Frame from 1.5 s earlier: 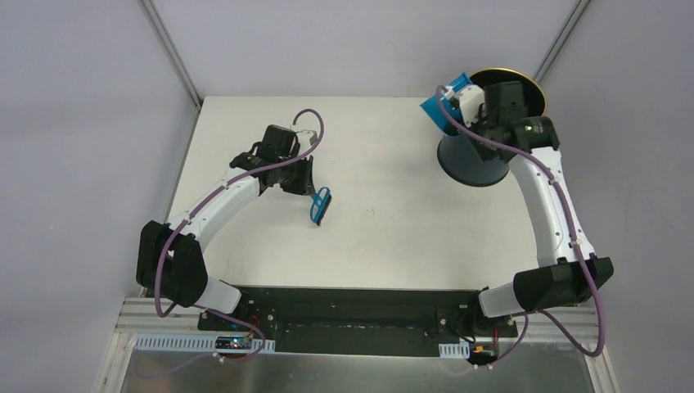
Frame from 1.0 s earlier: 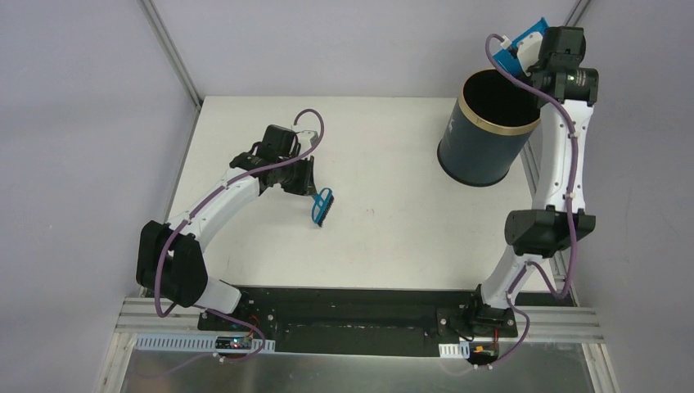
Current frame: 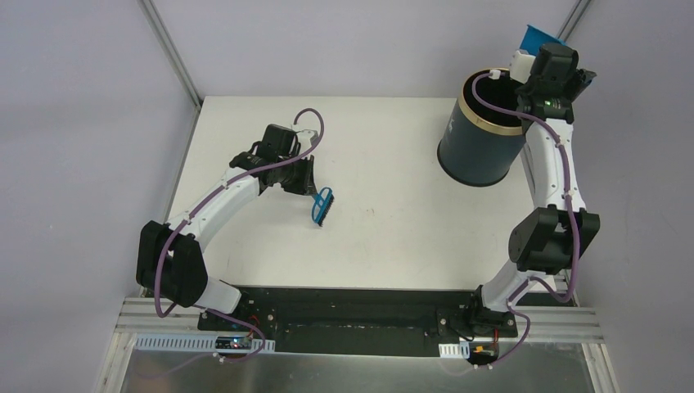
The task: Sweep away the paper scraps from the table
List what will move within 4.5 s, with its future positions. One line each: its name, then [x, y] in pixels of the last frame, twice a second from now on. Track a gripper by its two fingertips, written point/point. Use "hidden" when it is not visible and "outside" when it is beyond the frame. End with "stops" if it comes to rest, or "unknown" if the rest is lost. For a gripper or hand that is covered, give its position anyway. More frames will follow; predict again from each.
blue hand brush: [319, 204] [318, 203] [316, 202] [315, 200] [323, 200] [334, 215] [328, 229] [323, 232] stops
blue dustpan: [540, 51] [516, 72] [464, 137] [411, 201] [390, 229] stops
robot's left gripper: [314, 190]/[316, 191] [313, 190]/[316, 191] [310, 187]/[313, 188] [309, 187]/[312, 188] [316, 187]/[319, 188] [329, 192]/[332, 192] [318, 218]/[321, 216] [289, 211]/[302, 208] [273, 187]/[306, 186] [275, 170]/[307, 170]
robot's right gripper: [589, 79]/[592, 74] [540, 102]/[544, 98] [455, 200]/[457, 196] [437, 234]/[438, 230] [425, 246]/[427, 242] [424, 232]/[441, 205] [429, 211]/[457, 197] [425, 206]/[453, 193] [424, 194]/[452, 183] [424, 157]/[455, 151]

